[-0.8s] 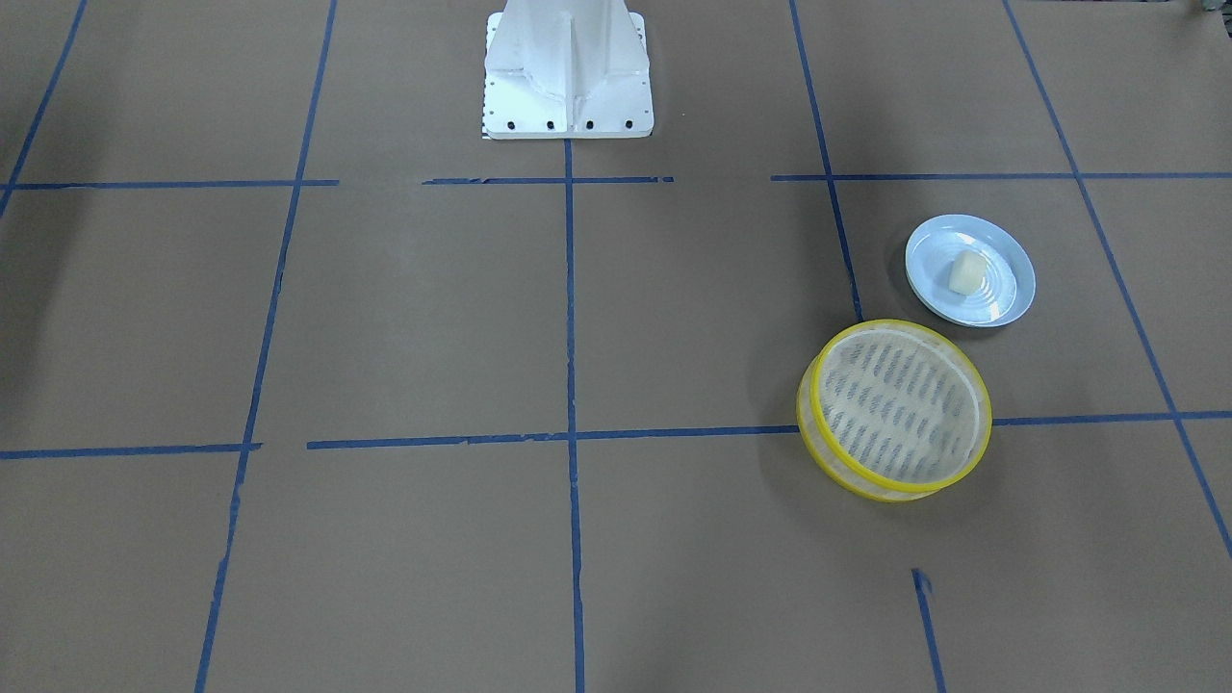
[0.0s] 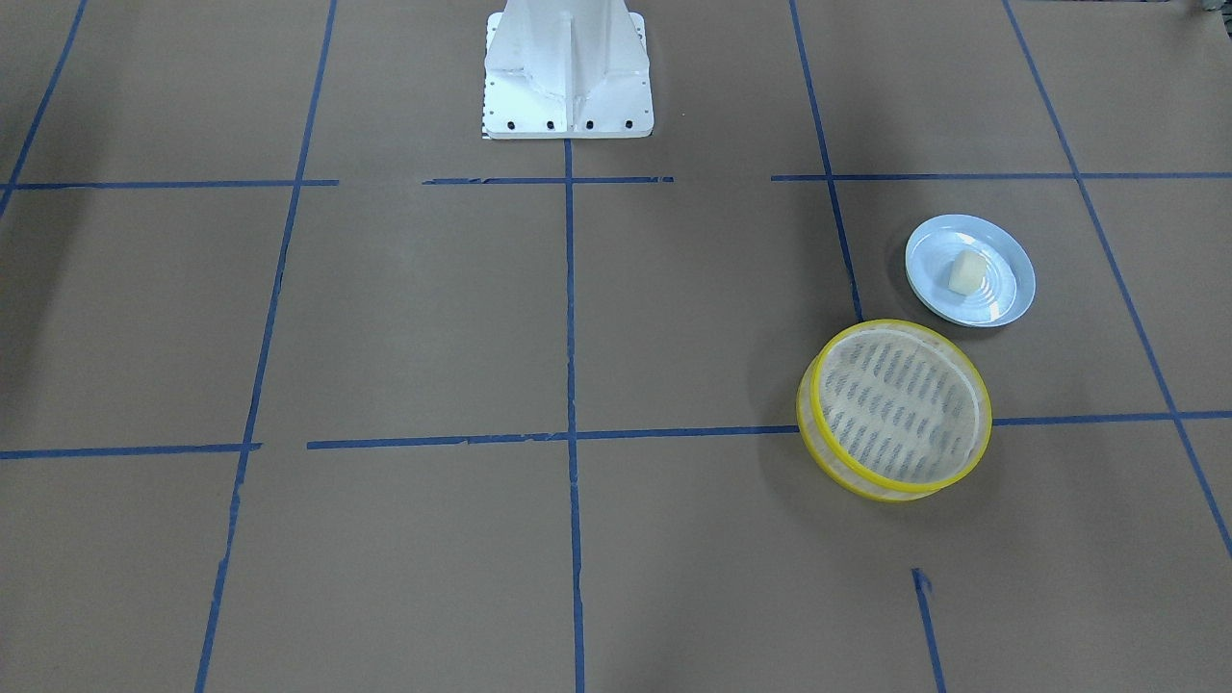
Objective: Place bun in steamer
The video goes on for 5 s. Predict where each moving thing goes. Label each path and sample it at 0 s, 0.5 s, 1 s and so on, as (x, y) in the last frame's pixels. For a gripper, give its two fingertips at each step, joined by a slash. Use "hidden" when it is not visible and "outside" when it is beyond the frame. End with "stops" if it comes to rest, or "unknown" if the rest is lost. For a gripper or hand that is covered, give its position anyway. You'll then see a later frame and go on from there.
white bun: (968, 271) (968, 271) (968, 271) (968, 271) (968, 271) (968, 271) (966, 272) (963, 272) (960, 273) (954, 285) (946, 307)
robot's left gripper: outside outside outside (1136, 274)/(1069, 252) (1043, 278)/(982, 260) (1006, 277)/(949, 260) (991, 282)/(937, 266) (981, 283)/(934, 269) (971, 282)/(937, 271) (964, 279)/(938, 271) (962, 273)/(936, 264)

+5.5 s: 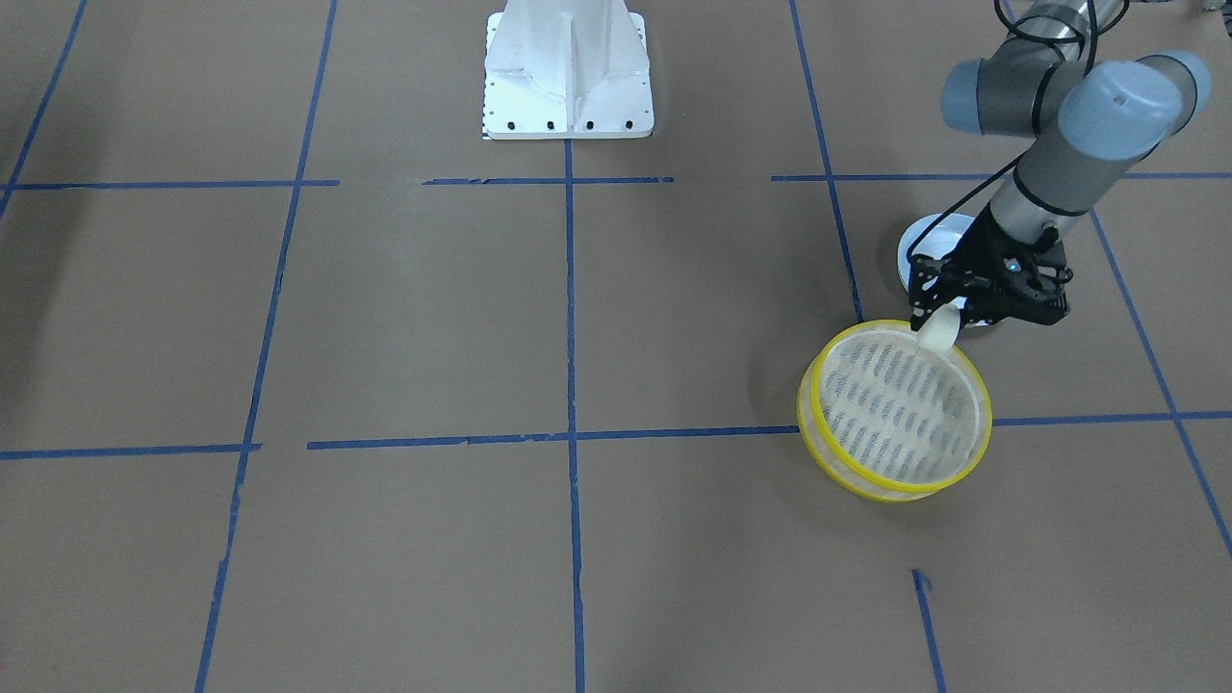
white bun: (937, 329) (920, 355) (902, 381) (884, 400) stops
robot's left gripper: (946, 334)/(916, 326) (925, 390)/(895, 386) (911, 404)/(882, 404) (893, 395)/(863, 396) (895, 390)/(857, 391) (928, 387)/(862, 389) (1091, 364)/(1006, 363) outside outside outside outside

